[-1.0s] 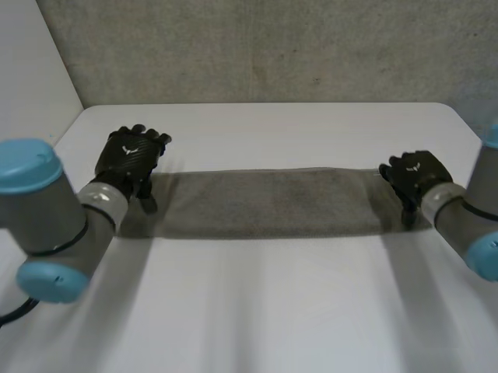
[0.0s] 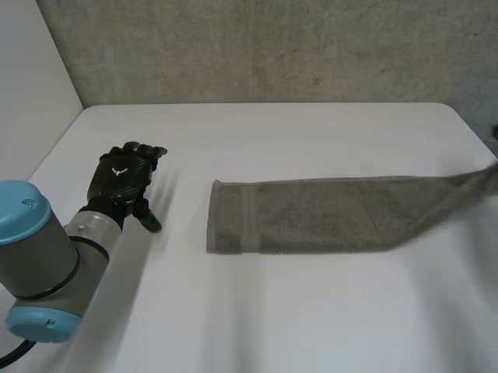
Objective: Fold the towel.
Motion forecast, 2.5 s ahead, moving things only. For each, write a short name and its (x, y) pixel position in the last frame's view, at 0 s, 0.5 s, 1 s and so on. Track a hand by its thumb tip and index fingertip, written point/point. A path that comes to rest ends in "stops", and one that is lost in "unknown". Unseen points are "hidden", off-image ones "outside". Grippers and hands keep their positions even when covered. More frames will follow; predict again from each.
gray towel: (336, 212) (293, 214) (293, 214) (286, 214) (282, 220) (282, 221)
left robot hand: (157, 228)/(165, 152) (161, 231)/(169, 153) (177, 234)/(188, 155) (187, 186)/(195, 96) (240, 213)/(252, 132) (246, 234)/(259, 157)
right robot hand: outside (236, 213)/(225, 195) (363, 232)/(349, 208) (275, 204)/(262, 189) (313, 222)/(294, 164) (323, 230)/(302, 164)

